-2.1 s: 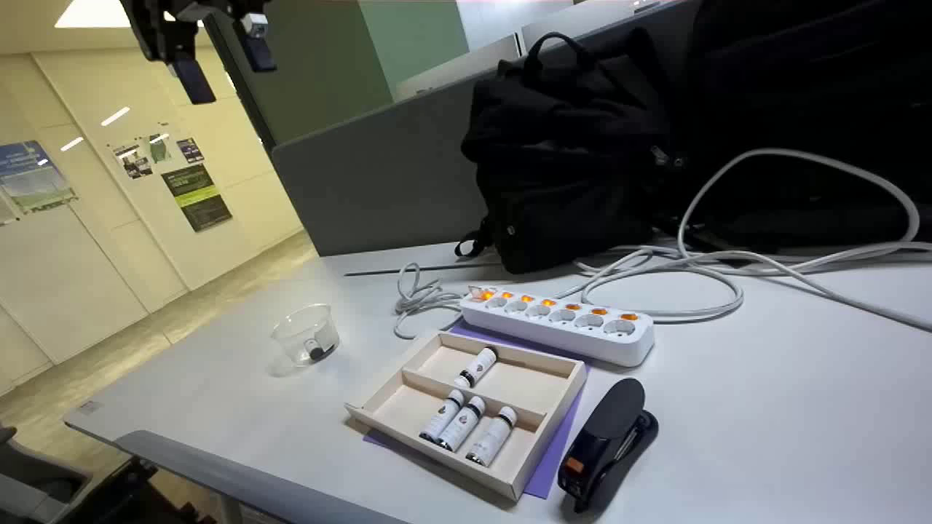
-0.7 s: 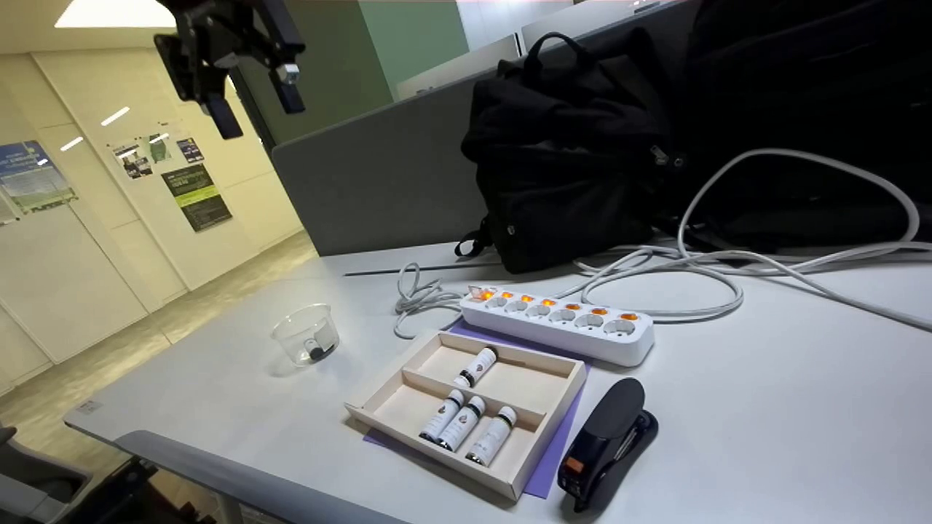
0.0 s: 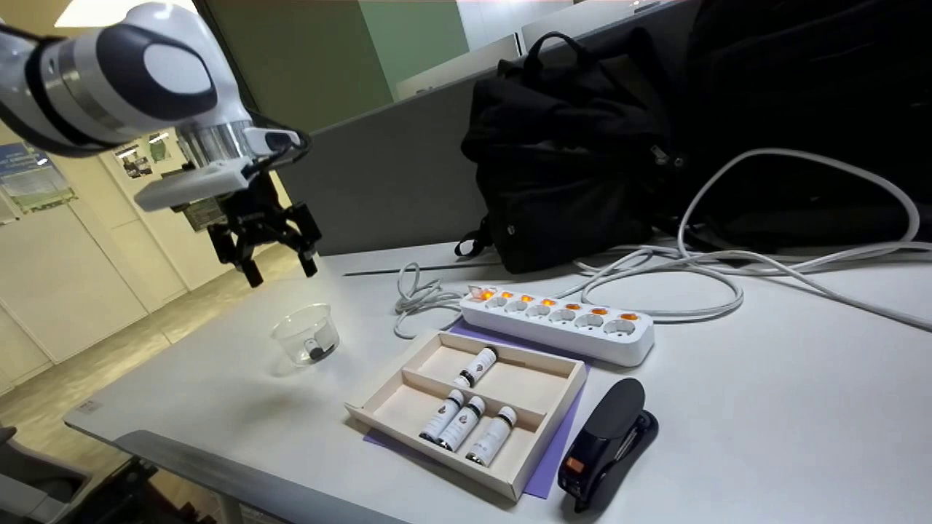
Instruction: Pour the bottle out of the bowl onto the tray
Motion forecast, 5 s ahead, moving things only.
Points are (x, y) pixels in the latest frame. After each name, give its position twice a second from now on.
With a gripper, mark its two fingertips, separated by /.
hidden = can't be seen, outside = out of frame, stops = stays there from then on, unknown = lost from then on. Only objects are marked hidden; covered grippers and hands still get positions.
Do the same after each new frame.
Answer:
clear plastic bowl: (306, 335) (306, 335) (306, 335) (306, 335) (321, 331) (344, 325) (367, 320) (365, 292) (353, 247) (362, 194) (376, 169)
small white-labelled bottle: (313, 348) (313, 348) (313, 348) (313, 348) (327, 344) (348, 339) (369, 334) (358, 307) (346, 260) (361, 206) (377, 188)
small white-labelled bottle: (325, 341) (325, 341) (325, 341) (325, 341) (333, 339) (346, 335) (358, 332) (347, 301) (338, 252) (358, 195) (373, 173)
gripper: (312, 272)/(262, 282) (300, 325)/(251, 339) (267, 319)/(224, 333) (289, 318)/(243, 338) (293, 341)/(265, 353) (300, 347)/(296, 349) (339, 317)/(336, 317) (340, 276)/(338, 275) (335, 223)/(334, 221) (342, 160)/(340, 157) (354, 142)/(352, 139)

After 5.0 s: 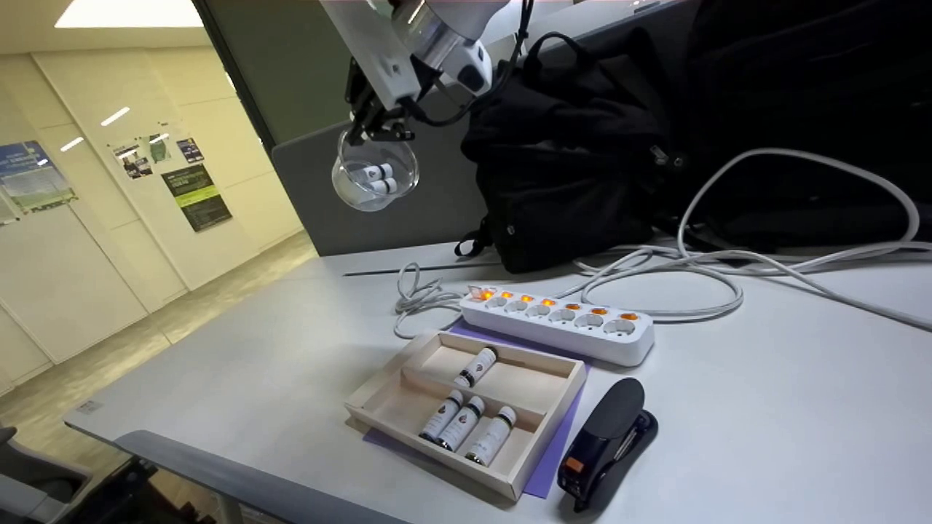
clear plastic bowl: (376, 169) (374, 172) (398, 174) (421, 192) (431, 231) (436, 255) (440, 263) (428, 254) (391, 246) (359, 302) (360, 327)
small white-labelled bottle: (377, 188) (376, 191) (396, 192) (417, 206) (477, 311) (512, 379) (513, 387) (511, 390) (515, 384) stops
small white-labelled bottle: (373, 173) (371, 176) (392, 175) (416, 188) (439, 251) (465, 316) (486, 378) (479, 398) (492, 409) stops
small white-capped bottle: (492, 437) (492, 437) (492, 437) (492, 437) (492, 437) (492, 437) (493, 437) (500, 441) (515, 445) stops
gripper: (354, 142)/(352, 139) (353, 144)/(351, 142) (379, 139)/(378, 136) (410, 149)/(409, 146) (428, 196)/(428, 192) (438, 225)/(438, 221) (443, 226)/(443, 223) (434, 215)/(434, 212) (380, 213)/(379, 211) (340, 291)/(338, 289) (338, 315)/(335, 314)

